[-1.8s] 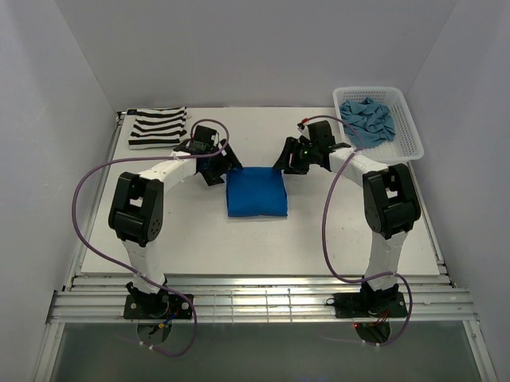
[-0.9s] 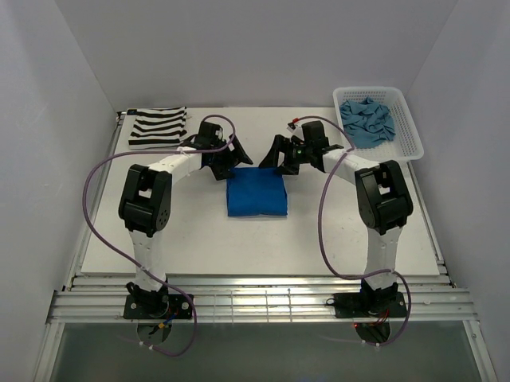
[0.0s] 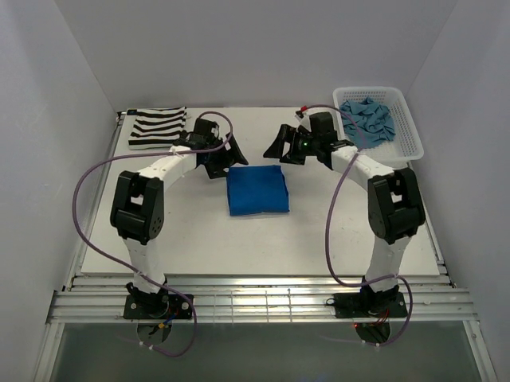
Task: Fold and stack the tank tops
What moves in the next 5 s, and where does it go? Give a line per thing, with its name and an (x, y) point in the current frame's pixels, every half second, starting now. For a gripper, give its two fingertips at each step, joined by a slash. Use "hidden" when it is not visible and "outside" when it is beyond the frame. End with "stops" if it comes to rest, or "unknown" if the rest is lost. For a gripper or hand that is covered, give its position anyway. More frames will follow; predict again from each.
folded blue tank top: (257, 190) (257, 190) (257, 190) (260, 190) (265, 189) (267, 189) (249, 179) (218, 159) (197, 141) (191, 131) (185, 122)
robot's left gripper: (228, 174)/(247, 163) (218, 189)/(238, 180) (221, 197)/(241, 189) (232, 191)/(250, 184) (240, 190)/(251, 185) (247, 189)/(247, 189) (237, 183)/(237, 183) (202, 153)/(202, 153) (183, 129)/(183, 129) (179, 115)/(179, 115) (174, 108)/(174, 108)
robot's right gripper: (264, 155)/(279, 160) (283, 181)/(302, 183) (295, 183)/(315, 181) (298, 185)/(319, 183) (298, 183)/(319, 181) (304, 180)/(326, 178) (312, 177)/(336, 175) (322, 174)/(348, 172) (322, 179)/(347, 177) (320, 179)/(345, 177) (317, 176)/(342, 174)

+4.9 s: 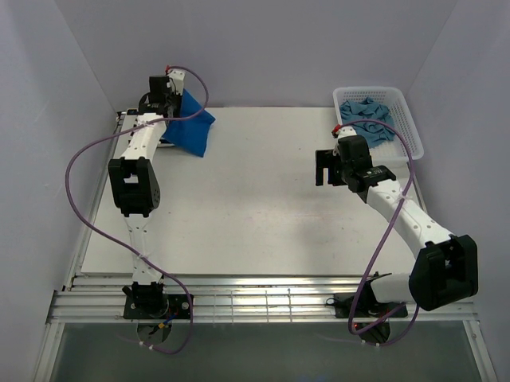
folded blue tank top: (186, 124) (180, 116) (172, 113) (165, 111) (157, 109) (150, 118) (146, 124) stops
black-and-white striped tank top: (158, 127) (155, 127) (150, 127) (145, 127) (140, 127) (134, 128) stops
robot's left gripper: (175, 112)/(175, 112) (167, 104)/(167, 104) (150, 103)/(150, 103) (153, 97)/(153, 97) (142, 98)/(142, 98) (133, 107)/(133, 107) (110, 127)/(130, 123) (88, 90)/(112, 81) (151, 135)/(171, 122) (167, 147)/(186, 135) (167, 149)/(186, 137)
robot's right gripper: (318, 176)/(343, 174) (317, 175)/(342, 173) (314, 176)/(338, 174) (312, 178)/(336, 176) (311, 178)/(335, 176) (307, 179)/(331, 178) (304, 182)/(327, 181) (308, 162)/(332, 160) (359, 113)/(383, 119) (358, 117)/(379, 123) (361, 121)/(362, 121)

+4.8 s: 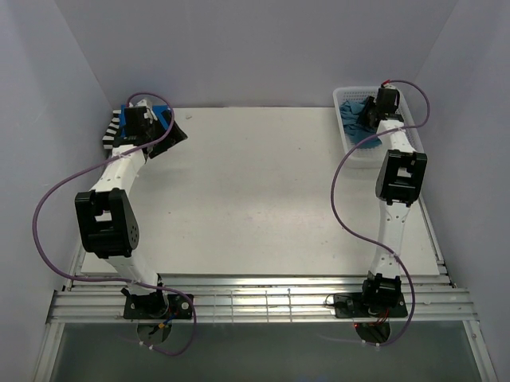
teal tank top: (365, 123) (361, 131) (266, 114) (244, 214) (244, 216) (244, 216) (244, 216) (244, 216) (251, 198) (264, 178) (252, 204)
white plastic basket: (378, 125) (378, 125) (352, 130) (351, 129) (358, 127) (364, 125) (368, 124) stops
robot's left gripper: (167, 148)/(186, 136) (171, 151)/(190, 139) (185, 177)/(202, 162) (181, 195)/(198, 178) (184, 217)/(201, 199) (180, 215)/(197, 197) (184, 196)/(201, 180) (196, 184)/(196, 184) (184, 160)/(184, 160) (143, 111)/(143, 111) (151, 115)/(151, 115)
robot's right gripper: (359, 120)/(367, 123) (343, 125)/(344, 125) (284, 90)/(284, 90) (299, 187)/(321, 186) (297, 166)/(318, 167) (321, 160)/(342, 164) (265, 179)/(286, 172) (236, 193)/(258, 186) (273, 179)/(274, 179) (332, 155)/(332, 155) (331, 158)/(331, 158)

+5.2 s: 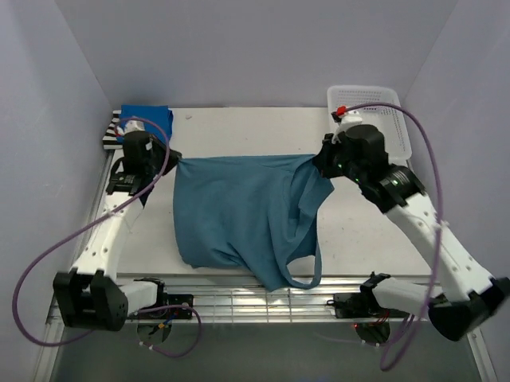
teal tank top: (247, 214) (256, 226) (255, 228) (253, 219) (261, 176) (259, 177) (251, 217) (255, 226) (255, 225) stops
robot's left gripper: (179, 153)/(179, 153) (193, 185)/(193, 185) (192, 184)/(192, 184) (190, 178)/(190, 178) (152, 122)/(152, 122) (112, 121)/(112, 121) (169, 159)/(187, 145) (174, 158)/(193, 144) (201, 197)/(219, 184) (201, 190)/(219, 176) (200, 189)/(218, 177)
robot's right gripper: (315, 160)/(315, 160) (292, 176)/(315, 174) (300, 204)/(320, 203) (309, 194)/(309, 194) (367, 141)/(367, 141) (428, 151)/(429, 151) (337, 156)/(339, 156) (306, 168)/(330, 165) (301, 227)/(322, 228) (319, 225)/(338, 234) (328, 221)/(348, 231)

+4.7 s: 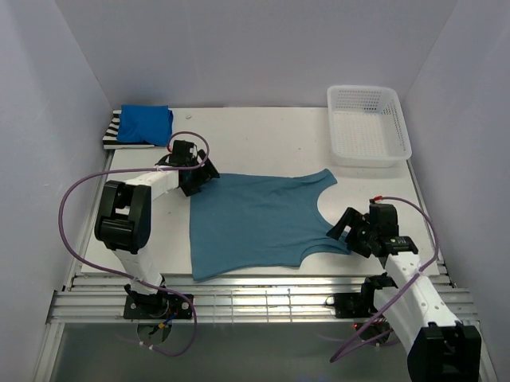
teal tank top: (257, 222) (257, 222) (256, 221) (255, 208) (251, 197) (248, 191) stops
robot's left gripper: (199, 189)/(218, 176) (199, 188)/(218, 176) (202, 177)/(220, 165) (202, 168)/(221, 156) (203, 147)/(221, 137) (191, 153)/(211, 141) (168, 229)/(186, 209) (173, 253)/(188, 233) (184, 238)/(184, 237) (185, 235)/(185, 235) (185, 234)/(185, 234)
robot's right gripper: (328, 233)/(347, 245) (303, 197)/(326, 200) (289, 178)/(311, 179) (289, 168)/(310, 171) (287, 147)/(306, 149) (271, 136)/(291, 129) (270, 220)/(288, 205) (275, 229)/(294, 214) (274, 244)/(291, 226) (273, 245)/(286, 227) (278, 236)/(278, 236)

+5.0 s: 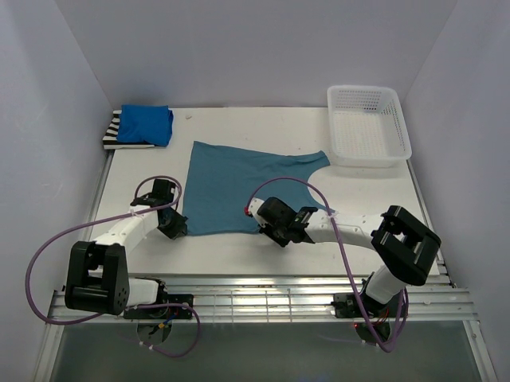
teal tank top: (248, 191) (249, 188) (251, 182) (251, 180) (251, 180) (251, 180) (249, 198) (248, 212) (248, 216) stops
robot's left gripper: (185, 233)/(185, 233) (186, 212)/(186, 212) (191, 191)/(191, 191) (194, 181)/(194, 181) (187, 181)/(204, 165) (192, 194)/(210, 178) (192, 208)/(209, 192) (179, 239)/(197, 220) (178, 183)/(196, 166) (179, 182)/(197, 168) (189, 174)/(195, 170)
robot's right gripper: (278, 236)/(278, 236) (278, 225)/(278, 225) (280, 201)/(281, 201) (282, 191)/(283, 191) (276, 189)/(294, 176) (269, 218)/(286, 207) (269, 231)/(285, 219) (270, 260)/(287, 247) (273, 180)/(295, 174) (288, 177)/(310, 175) (304, 183)/(327, 181)

